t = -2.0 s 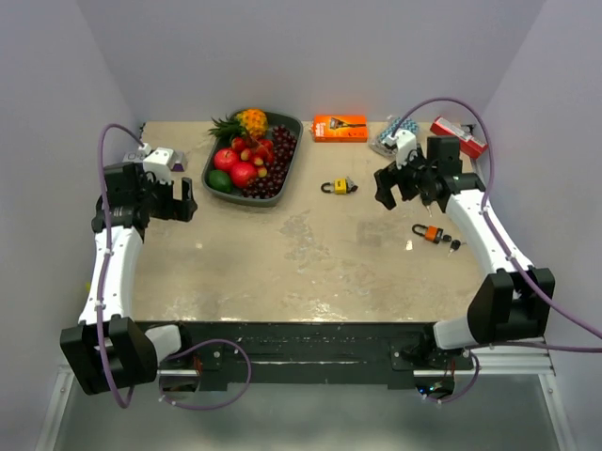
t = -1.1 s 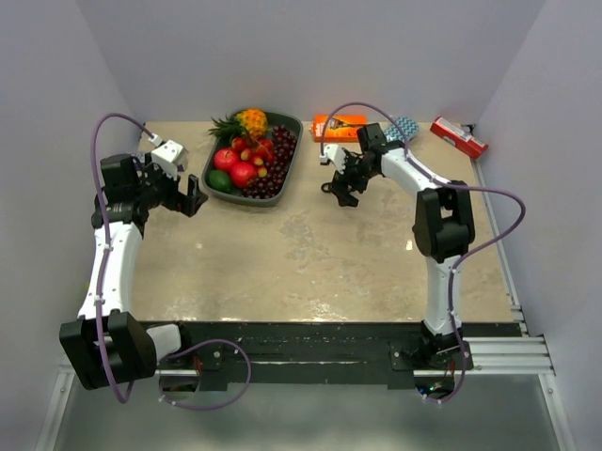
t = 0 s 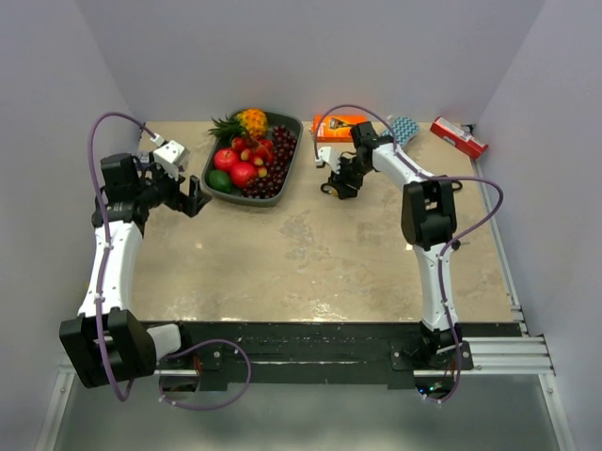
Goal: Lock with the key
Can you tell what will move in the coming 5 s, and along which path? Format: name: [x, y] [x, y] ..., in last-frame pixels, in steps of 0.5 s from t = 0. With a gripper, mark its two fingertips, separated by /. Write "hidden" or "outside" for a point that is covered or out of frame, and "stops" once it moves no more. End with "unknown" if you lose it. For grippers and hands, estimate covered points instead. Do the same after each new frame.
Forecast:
yellow padlock: [335, 190] [334, 183] [311, 189] [302, 194] [300, 194] [296, 192] [296, 200] [297, 204] [297, 209] stops
silver keys: hidden [352, 194] hidden hidden hidden [315, 195] [317, 203] hidden hidden hidden hidden
robot's left gripper: [184, 179]/[210, 196] [221, 182]/[237, 199] [273, 194]/[280, 209] [285, 192]/[291, 205] [290, 196]/[291, 197] [285, 194]/[285, 195] [283, 200]/[283, 201] [285, 205]/[285, 207] [285, 201]/[285, 212] [275, 203]/[276, 217] [280, 208]/[281, 218]
robot's right gripper: [341, 197]/[343, 184] [339, 190]/[342, 176] [313, 195]/[313, 175] [310, 202]/[308, 181] [308, 203]/[306, 183] [310, 210]/[313, 172] [311, 221]/[317, 187] [301, 219]/[303, 195] [301, 217]/[302, 206] stops

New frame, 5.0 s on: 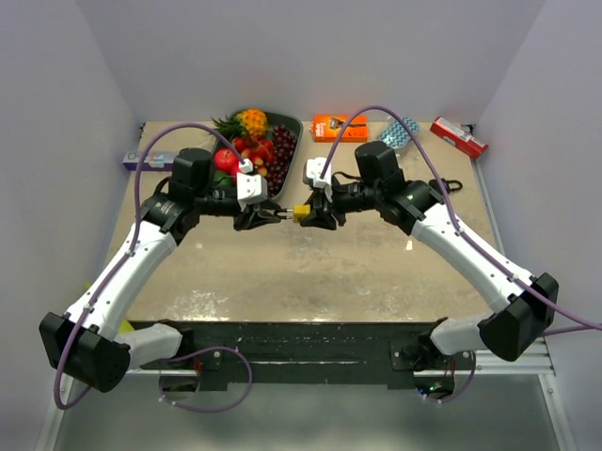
yellow padlock: [295, 213] [295, 213] [297, 215] [299, 215] [293, 210] [299, 171] [276, 171] [274, 164] [268, 166] [257, 169] [251, 171]
robot's left gripper: [280, 207]/[281, 218] [282, 213]/[282, 216] [289, 217]/[289, 219] [293, 217]/[293, 219] [281, 210]/[282, 213] [252, 164]/[266, 168] [262, 168]/[274, 159] [267, 169]/[276, 161] [269, 166]/[274, 159] [248, 165]/[254, 158] [248, 165]/[253, 159]
robot's right gripper: [301, 221]/[302, 210] [299, 222]/[300, 211] [299, 224]/[299, 212] [299, 224]/[301, 212] [294, 219]/[295, 208] [296, 181]/[303, 174] [274, 179]/[282, 174] [267, 173]/[276, 167] [262, 174]/[277, 166] [257, 180]/[270, 169] [254, 184]/[264, 175]

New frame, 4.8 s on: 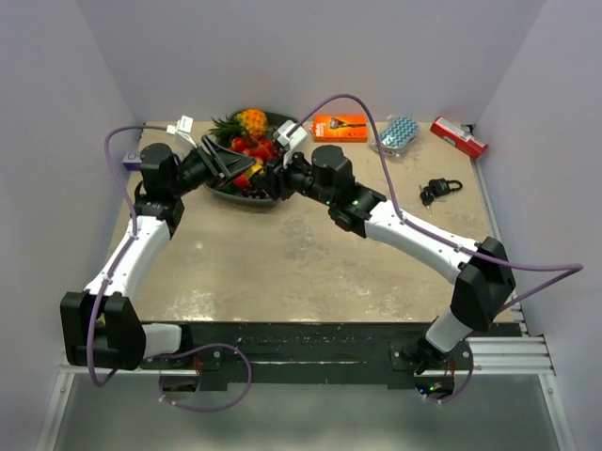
yellow padlock: [251, 170] [250, 171] [250, 172] [210, 169] [152, 174] [145, 196] [147, 212] [177, 215] [207, 211] [215, 209] [215, 210]
silver keys: hidden hidden hidden hidden [227, 233] [211, 245] [206, 252] stops
robot's left gripper: [248, 166]/[253, 159] [248, 167]/[253, 161] [248, 169]/[253, 162] [220, 147]/[225, 138] [150, 174]/[159, 163] [134, 198]/[146, 189] [140, 212]/[153, 204] [168, 210]/[180, 206] [213, 205]/[217, 200] [220, 206]/[220, 200] [220, 206]/[220, 200]
robot's right gripper: [254, 179]/[263, 170] [256, 183]/[262, 177] [259, 180]/[259, 180] [263, 186]/[263, 186] [231, 226]/[231, 226] [203, 252]/[203, 252] [202, 253]/[207, 245] [202, 247]/[213, 219] [238, 221]/[242, 181] [228, 246]/[227, 208] [225, 241]/[225, 209]

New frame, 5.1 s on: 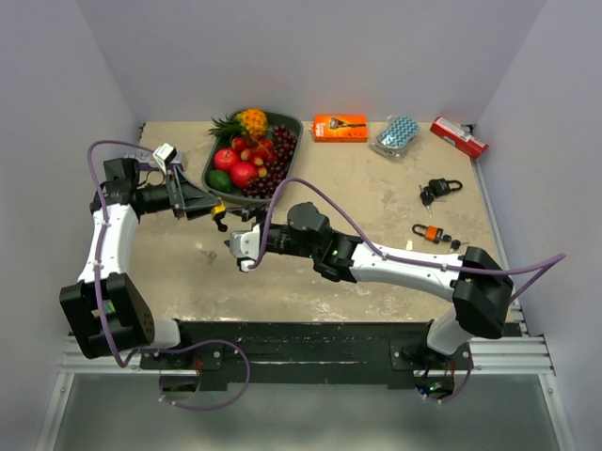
yellow padlock: [215, 210] [215, 212] [216, 213] [217, 215] [217, 220] [216, 220] [214, 219] [213, 219] [213, 217] [194, 213] [178, 244]
robot's left gripper: [220, 206]/[220, 200] [221, 209]/[221, 203] [221, 210]/[221, 204] [221, 211]/[221, 205] [222, 216]/[222, 210] [222, 216]/[222, 210] [219, 214]/[221, 209] [219, 216]/[222, 212] [218, 214]/[222, 210] [190, 203]/[200, 199] [172, 248]/[186, 247]
robot's right gripper: [225, 240]/[225, 210] [224, 236]/[224, 211] [223, 225]/[225, 202] [224, 238]/[224, 202] [223, 234]/[223, 208] [223, 229]/[223, 211] [220, 225]/[222, 210] [221, 224]/[223, 213] [221, 224]/[223, 214] [242, 234]/[247, 207] [267, 222]/[282, 190]

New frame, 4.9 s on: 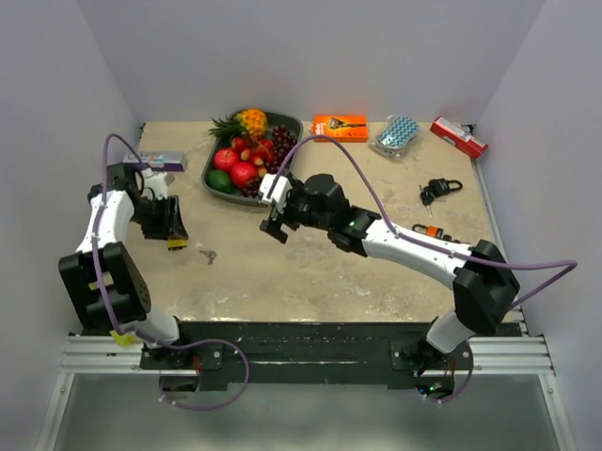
yellow padlock: [177, 241] [180, 251] stops
orange padlock: [429, 233] [429, 233] [429, 233] [429, 233] [429, 233] [429, 233] [429, 233] [375, 213] [318, 193] [303, 206] [301, 208]
black-headed keys: [452, 243] [452, 243] [452, 243] hidden [452, 243] [452, 243] [452, 243] [397, 228] [338, 212] [329, 220] [328, 224]
robot's left gripper: [173, 239]/[187, 237] [175, 254]/[189, 254] [177, 256]/[191, 256] [165, 238]/[194, 238] [171, 139]/[202, 149] [184, 128]/[213, 135] [188, 128]/[215, 135] [201, 132]/[222, 140] [269, 196]/[278, 204] [283, 197]/[287, 212] [292, 207]/[292, 208]
robot's right gripper: [261, 226]/[274, 192] [276, 222]/[291, 190] [281, 219]/[297, 188] [305, 212]/[324, 184] [387, 226]/[407, 203] [424, 244]/[439, 223] [431, 242]/[441, 226] [418, 233]/[424, 222] [325, 200]/[328, 186] [306, 221]/[308, 207] [306, 222]/[308, 208]

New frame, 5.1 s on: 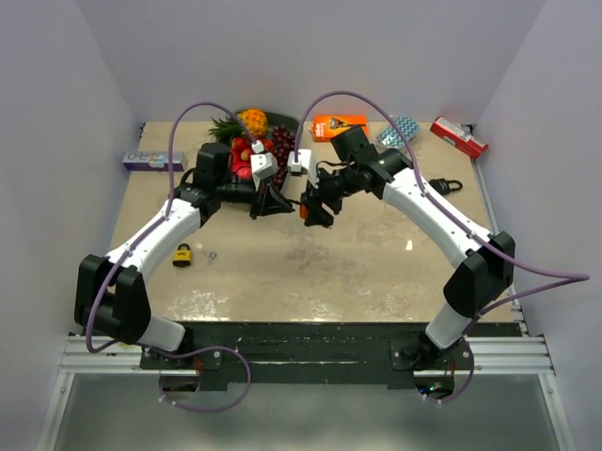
orange padlock: [300, 209] [298, 195] [300, 191] [297, 194] [295, 197] [295, 200] [295, 202] [295, 204] [294, 207] [292, 211] [289, 216]
black-headed keys: [327, 225] hidden hidden hidden hidden [322, 220] [322, 220] [320, 222] [317, 227] [313, 232] [308, 238]
robot's left gripper: [292, 206]/[292, 207] [286, 191]/[286, 191] [290, 189]/[290, 190] [287, 194]/[287, 195] [282, 198]/[283, 205] [281, 198]/[281, 201] [281, 199]/[282, 201] [283, 199]/[283, 201] [283, 201]/[284, 203] [286, 207]/[286, 209] [286, 209]/[286, 211]
robot's right gripper: [305, 224]/[308, 204] [322, 211]/[331, 182] [305, 218]/[307, 190] [305, 208]/[305, 199] [303, 212]/[304, 204] [304, 217]/[304, 208] [304, 217]/[304, 209] [301, 217]/[302, 209] [299, 222]/[301, 215] [294, 230]/[296, 222] [292, 232]/[293, 224]

